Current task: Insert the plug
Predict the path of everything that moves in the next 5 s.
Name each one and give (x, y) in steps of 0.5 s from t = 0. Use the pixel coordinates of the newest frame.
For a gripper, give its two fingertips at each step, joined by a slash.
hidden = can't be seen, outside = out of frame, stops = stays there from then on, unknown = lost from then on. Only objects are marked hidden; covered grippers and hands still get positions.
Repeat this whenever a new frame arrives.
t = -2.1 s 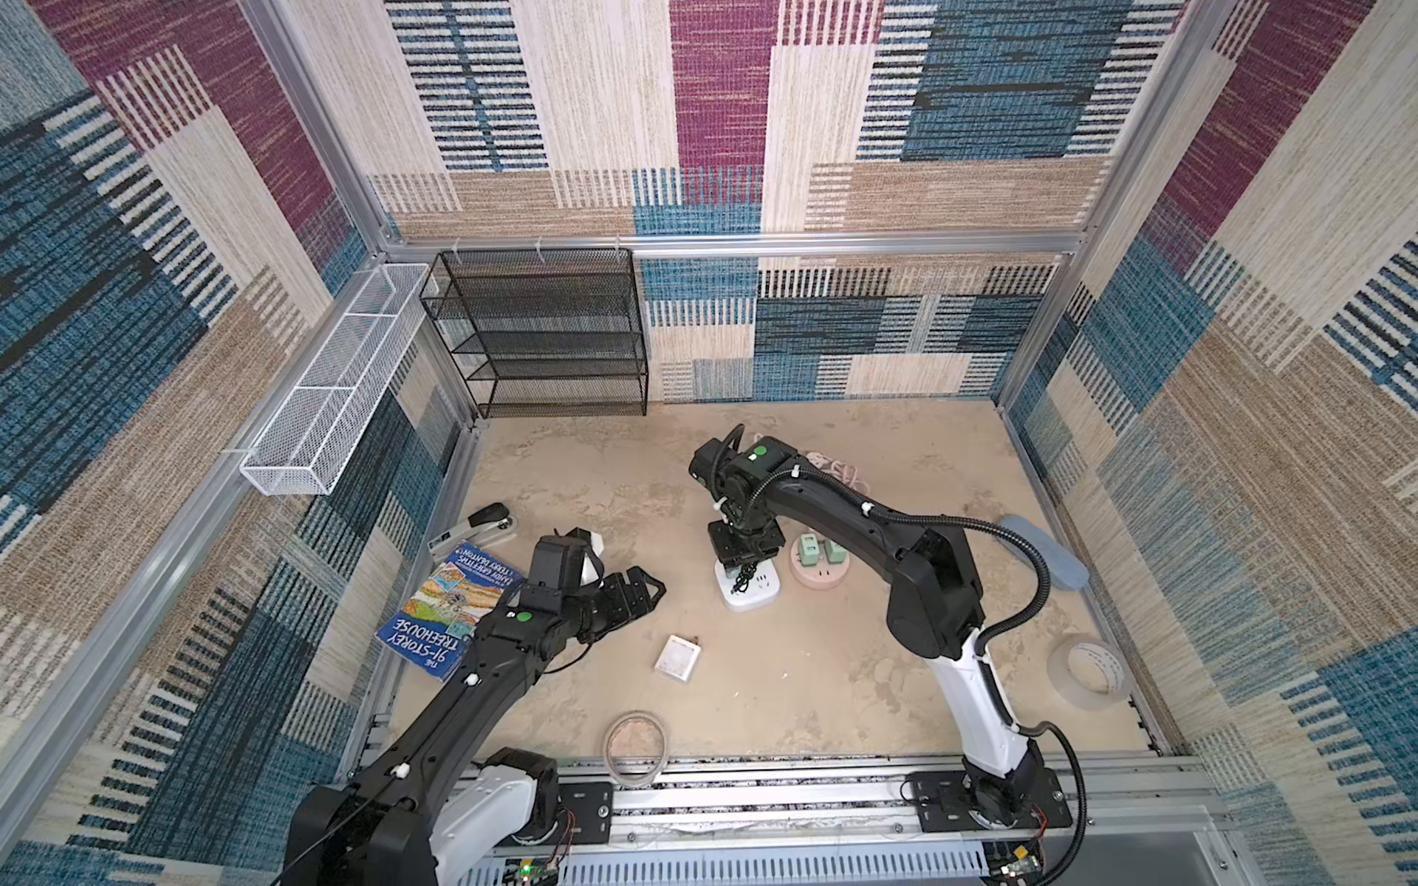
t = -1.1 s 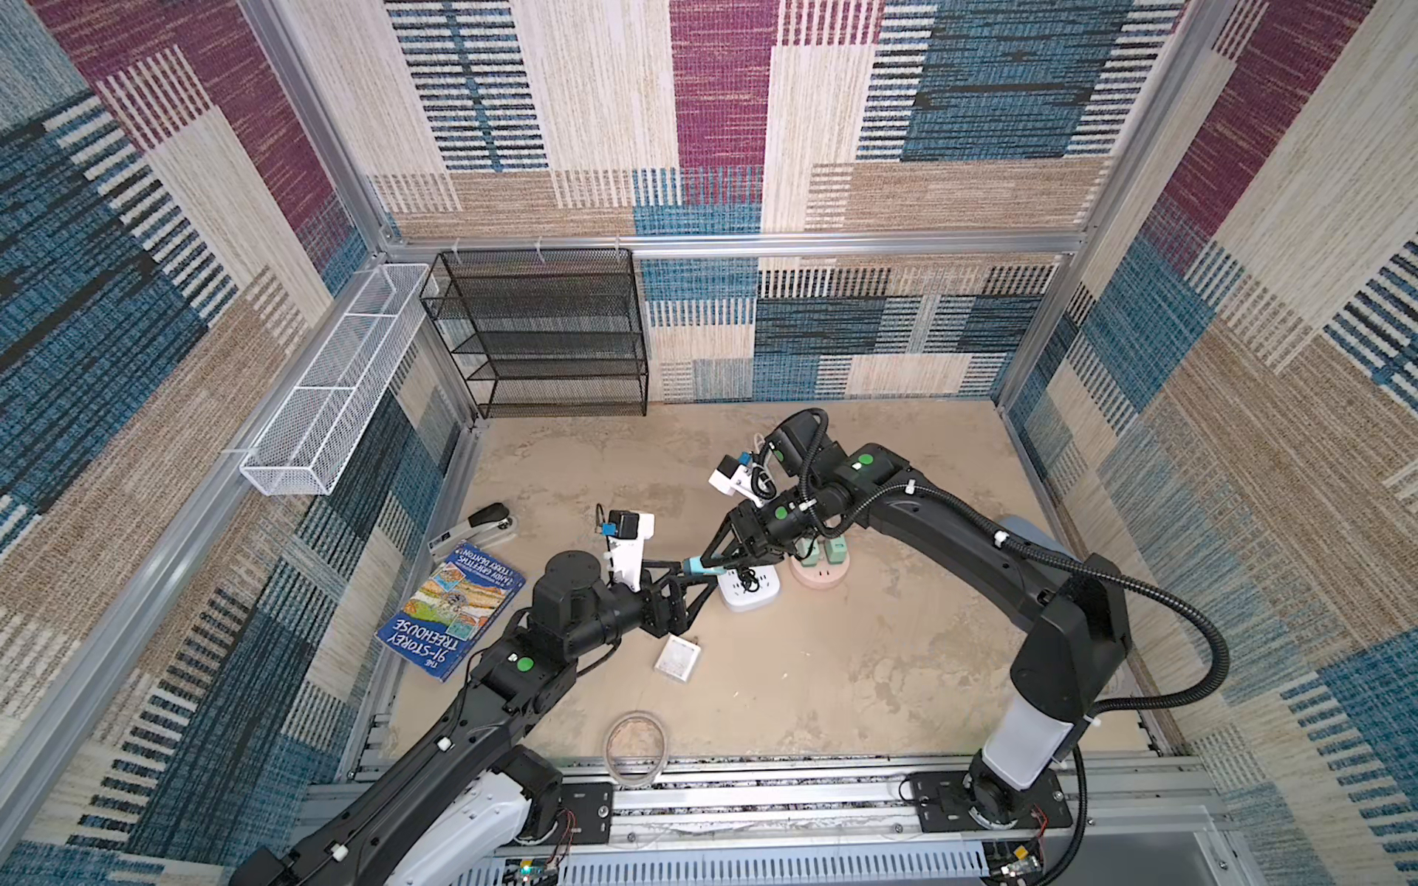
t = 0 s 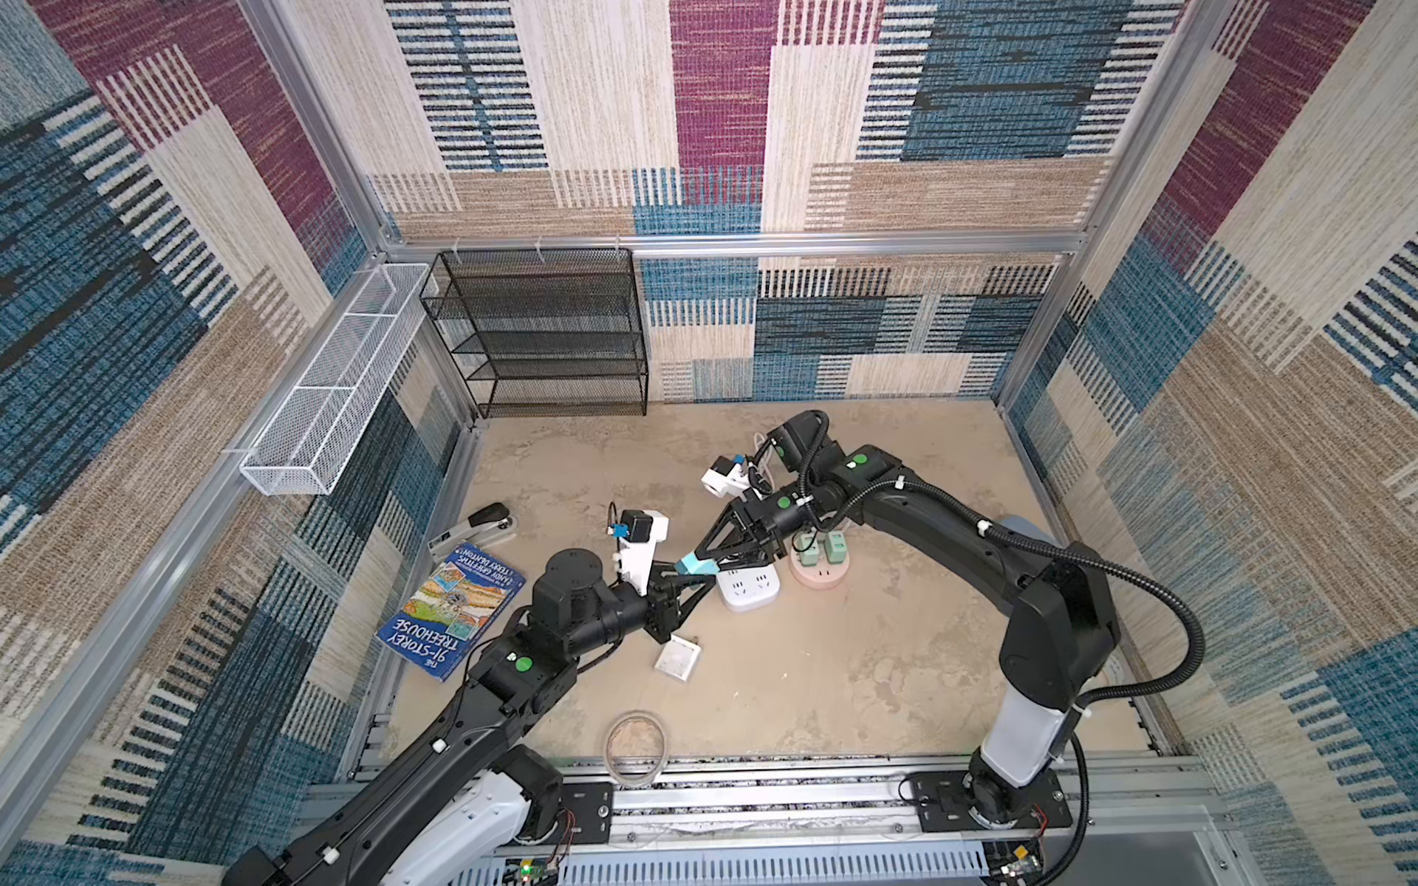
teal plug adapter: (698, 565) (698, 569) (700, 574) (701, 578) (704, 573) (733, 549) (746, 540) (739, 546) (732, 556) stops
robot's left gripper: (699, 568)/(711, 576) (698, 572)/(711, 581) (699, 577)/(713, 586) (700, 581)/(714, 590) (684, 562)/(721, 586) (642, 539)/(692, 557) (611, 546)/(669, 541) (601, 575)/(653, 562) (609, 580)/(656, 564) stops
robot's right gripper: (699, 559)/(707, 569) (698, 562)/(706, 573) (699, 568)/(707, 578) (699, 570)/(707, 581) (693, 577)/(703, 586) (709, 542)/(727, 545) (744, 532)/(767, 530) (729, 540)/(752, 536) (724, 552)/(747, 546) (724, 563)/(746, 557) (724, 564)/(746, 557)

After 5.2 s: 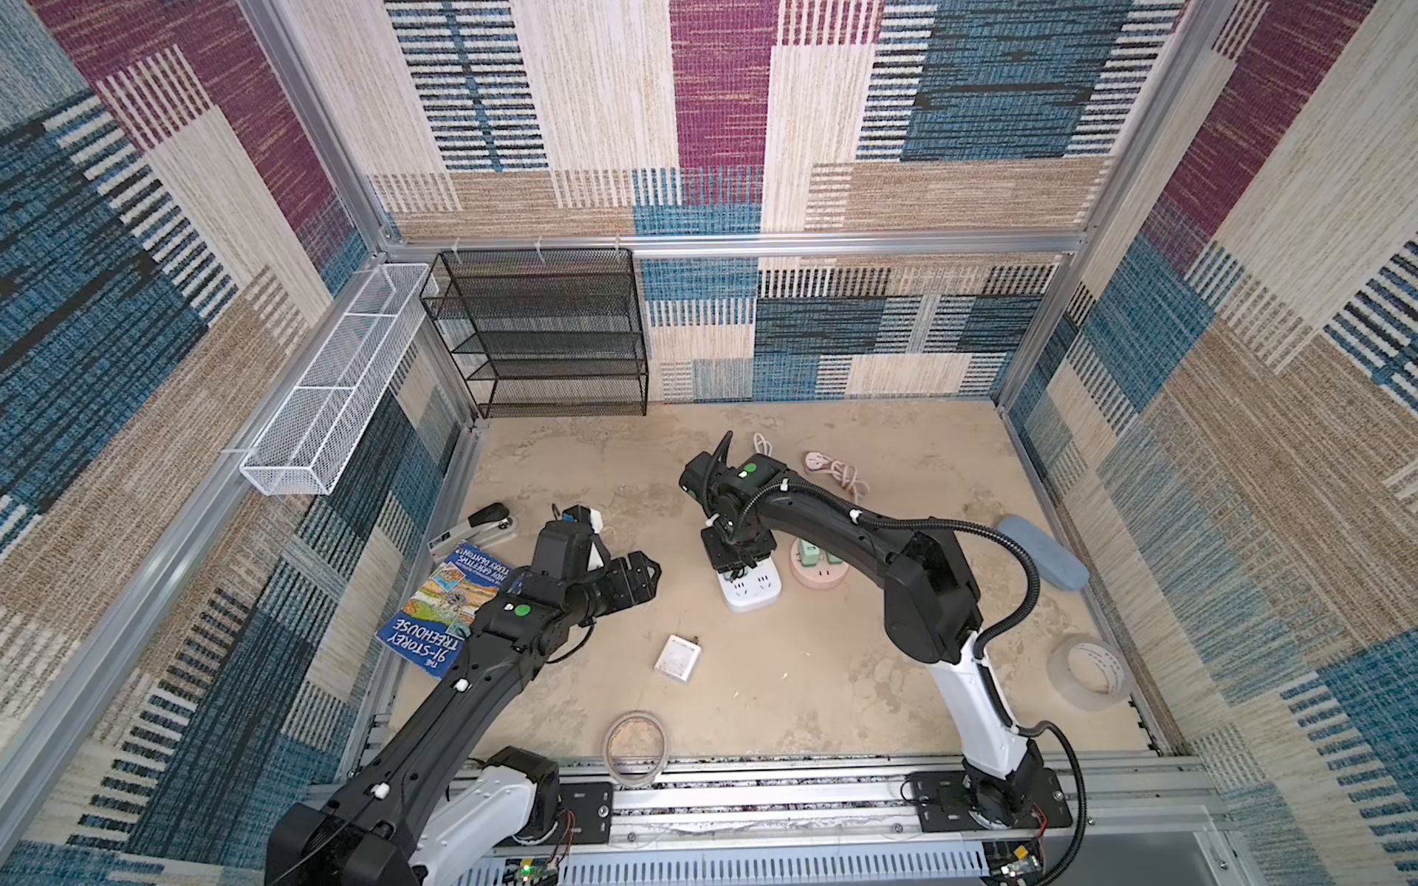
white charger plug: (678, 658) (678, 658) (678, 658) (678, 658) (678, 658) (678, 658) (678, 658) hidden hidden hidden (697, 534)
robot's left gripper: (614, 585)/(658, 569) (617, 586)/(661, 570) (618, 586)/(662, 570) (620, 591)/(664, 575) (641, 596)/(687, 587) (660, 618)/(712, 624) (663, 639)/(710, 650) (662, 653)/(704, 663) (670, 652)/(703, 660) (708, 569)/(738, 573) (710, 550)/(737, 566)
robot's right gripper: (725, 569)/(747, 561) (730, 577)/(752, 569) (725, 560)/(747, 553) (722, 559)/(753, 550) (709, 500)/(744, 491) (738, 532)/(771, 523) (734, 542)/(775, 530) (739, 548)/(780, 537) (746, 539)/(787, 529) (785, 537)/(822, 529) (799, 518)/(837, 508)

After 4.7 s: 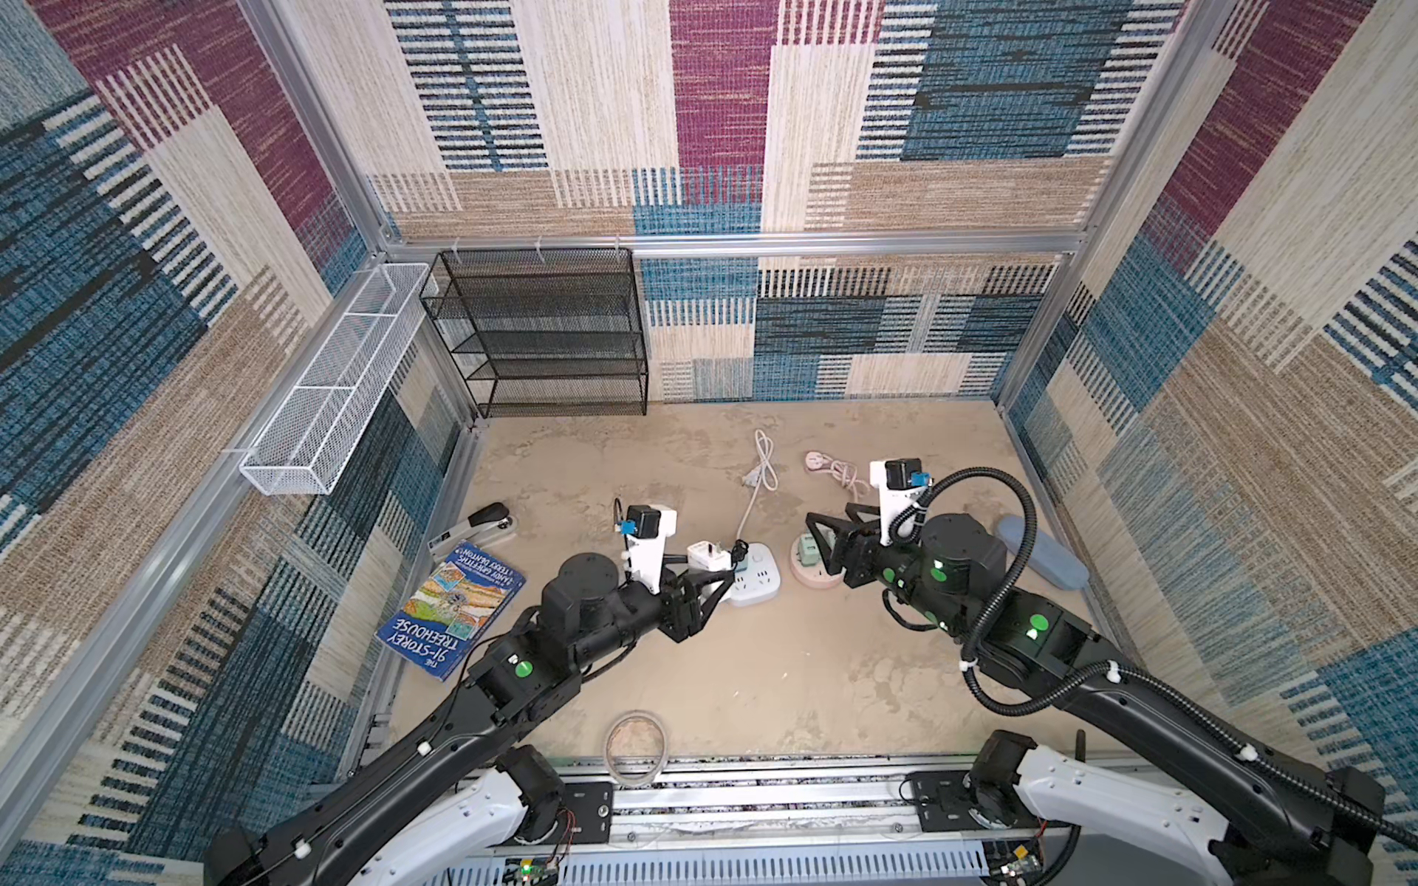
white charger plug: (709, 560) (689, 516) (694, 518) (711, 509) (713, 507) (713, 507) (727, 503) (746, 498) (762, 506) (767, 515) (771, 527)
robot's left gripper: (705, 561)/(732, 576) (685, 518)/(710, 513) (694, 526)/(696, 496) (718, 517)/(709, 486) (721, 514)/(710, 484) (722, 516)/(710, 485) (703, 517)/(686, 466) (661, 517)/(680, 474) (623, 564)/(673, 546) (613, 563)/(664, 549) (613, 568)/(663, 554)
robot's right gripper: (807, 518)/(844, 509) (792, 526)/(829, 515) (769, 537)/(801, 516) (738, 534)/(770, 508) (711, 530)/(742, 502) (697, 507)/(708, 496) (706, 504)/(722, 493) (733, 500)/(751, 493) (759, 498)/(777, 496) (759, 514)/(776, 511) (765, 523)/(782, 521)

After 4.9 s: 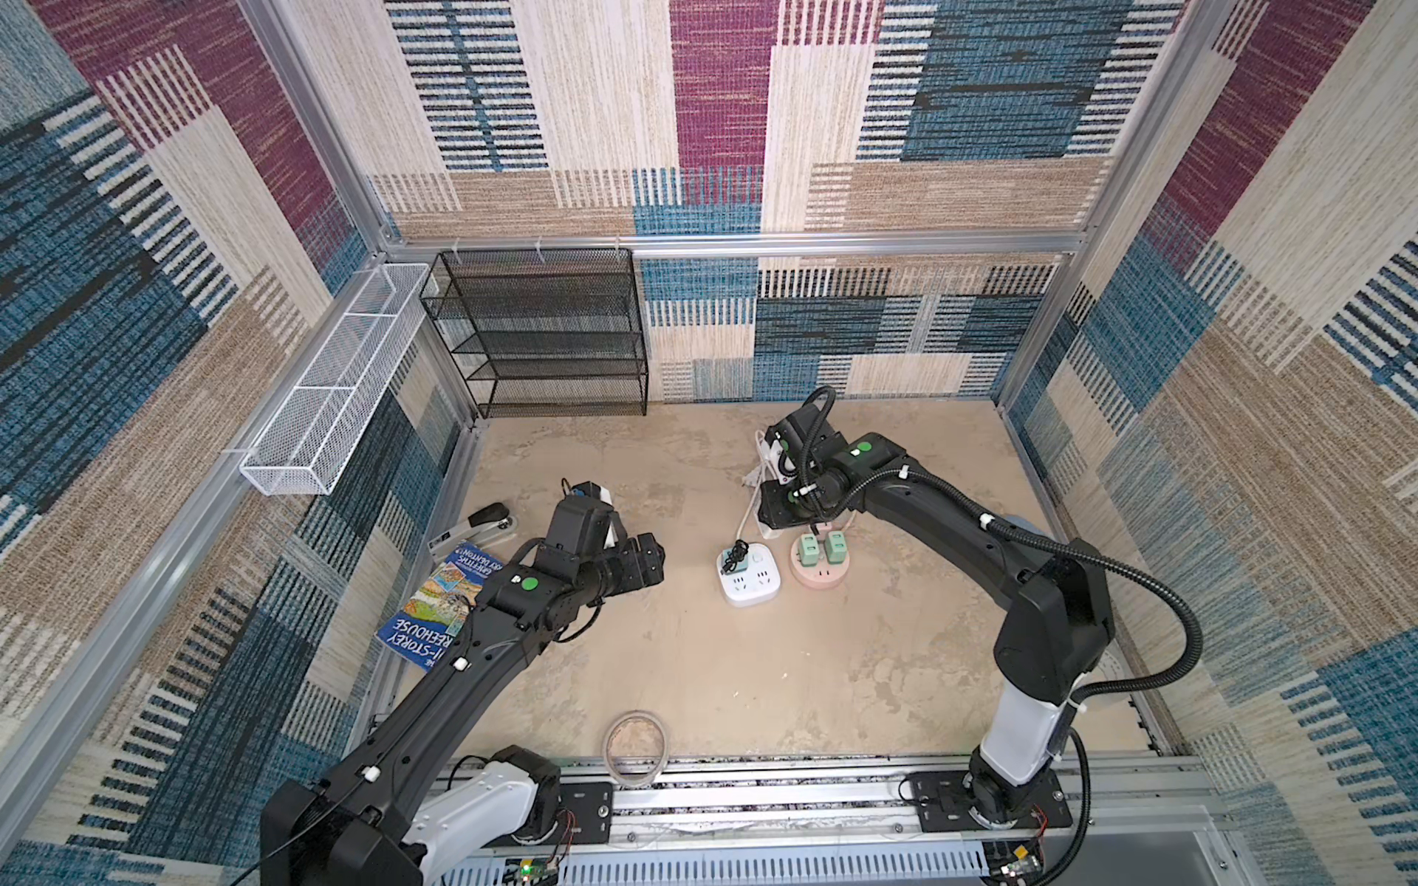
white charger plug: (769, 521) (778, 554) (773, 566) (767, 569) (764, 569) (761, 569) (759, 569) (756, 569) (756, 569) hidden hidden
robot's left gripper: (613, 567)/(663, 553) (620, 570)/(669, 558) (625, 569)/(673, 558) (627, 571)/(675, 559) (627, 572)/(674, 561) (627, 573)/(674, 562) (646, 548)/(692, 537) (687, 549)/(722, 540) (712, 551)/(744, 545) stops
robot's right gripper: (760, 517)/(777, 514) (774, 556)/(792, 555) (763, 565)/(781, 563) (759, 568)/(776, 566) (757, 570)/(775, 567) (755, 568)/(772, 565) (752, 568)/(770, 565) (751, 568)/(769, 564) (752, 572)/(769, 568) (753, 575)/(770, 570) (752, 584)/(769, 578)

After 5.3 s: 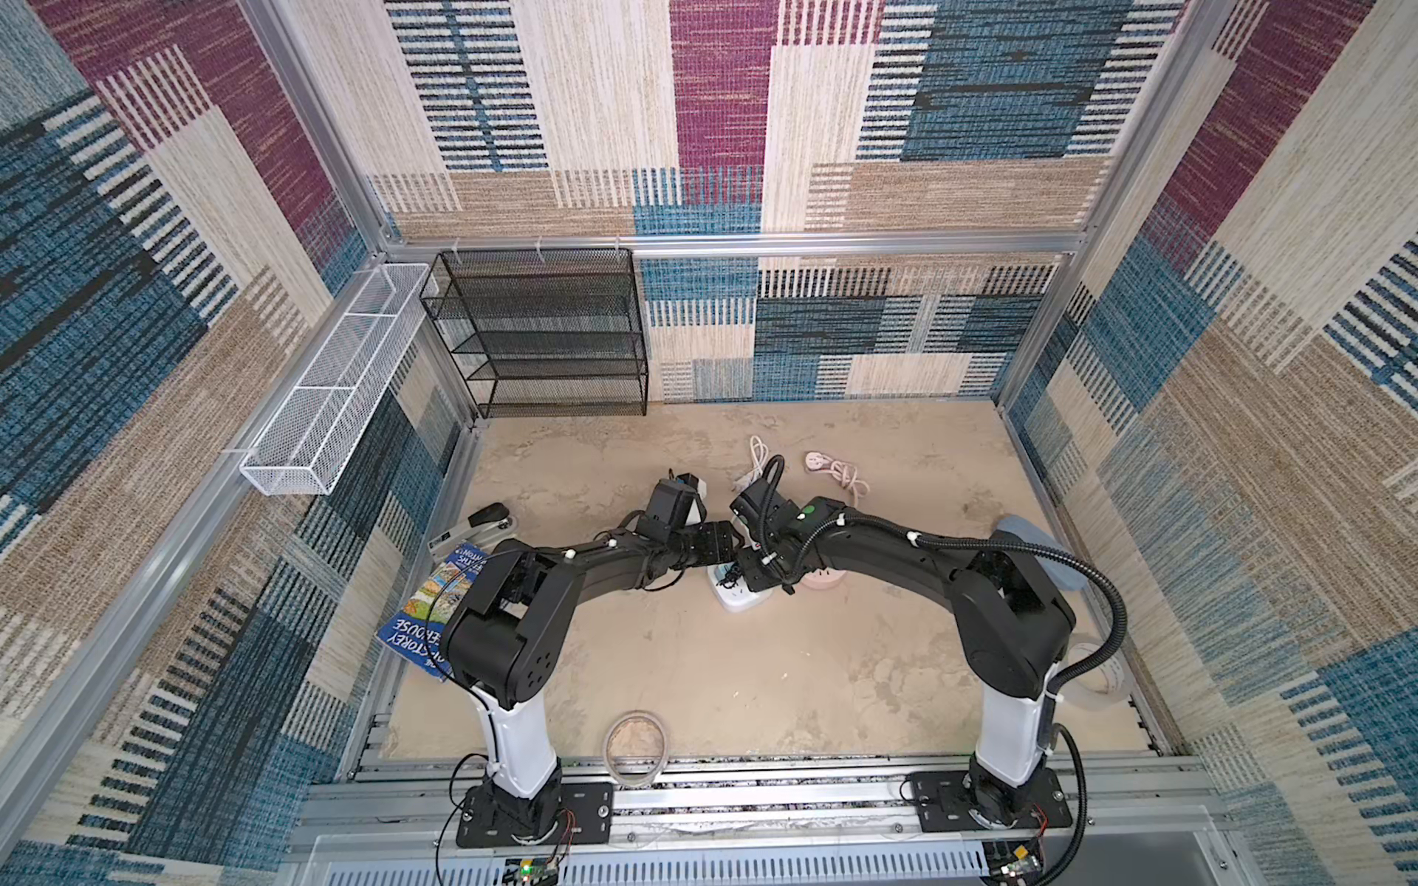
robot's left gripper: (713, 552)/(746, 547) (680, 528)/(727, 521) (659, 522)/(706, 513) (647, 523)/(695, 514) (646, 528)/(693, 518) (650, 530)/(696, 521) (653, 534)/(698, 525) (655, 525)/(700, 515) (637, 521)/(689, 509) (593, 533)/(654, 533) (538, 532)/(601, 528)
robot's right gripper: (752, 584)/(769, 578) (749, 571)/(767, 568) (748, 570)/(775, 564) (732, 546)/(755, 540) (725, 552)/(743, 546) (723, 551)/(737, 546) (719, 549)/(733, 544) (727, 533)/(750, 528) (744, 501)/(771, 496) (781, 500)/(839, 489) (791, 511)/(849, 499)

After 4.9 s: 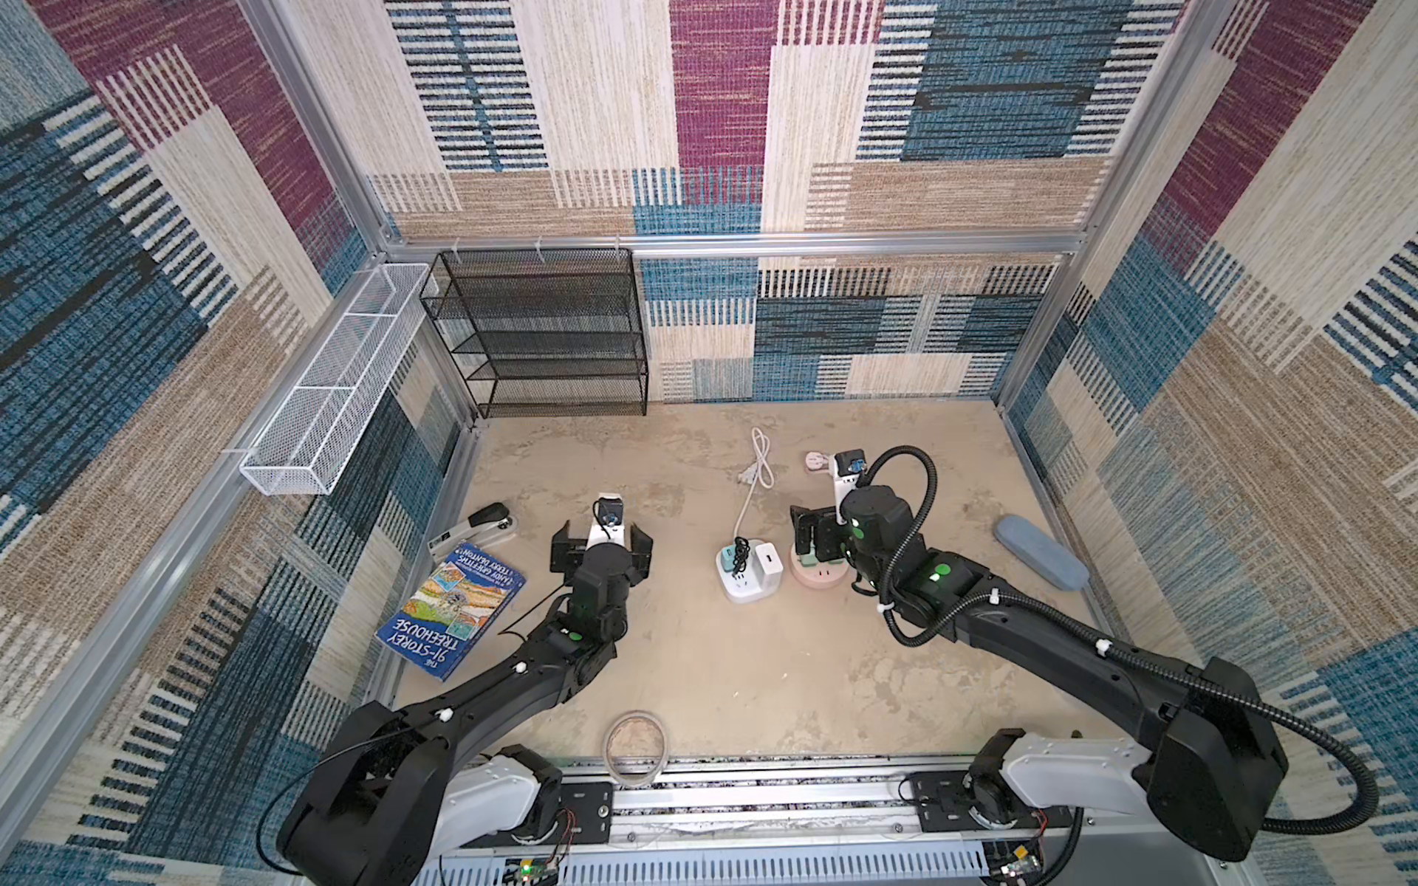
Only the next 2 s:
robot's left gripper: (569, 524)/(631, 526) (509, 550)/(565, 540) (522, 536)/(578, 528) stops
robot's right gripper: (792, 509)/(850, 499) (788, 511)/(845, 495) (876, 506)/(940, 505) (921, 523)/(980, 528) (915, 514)/(973, 516)

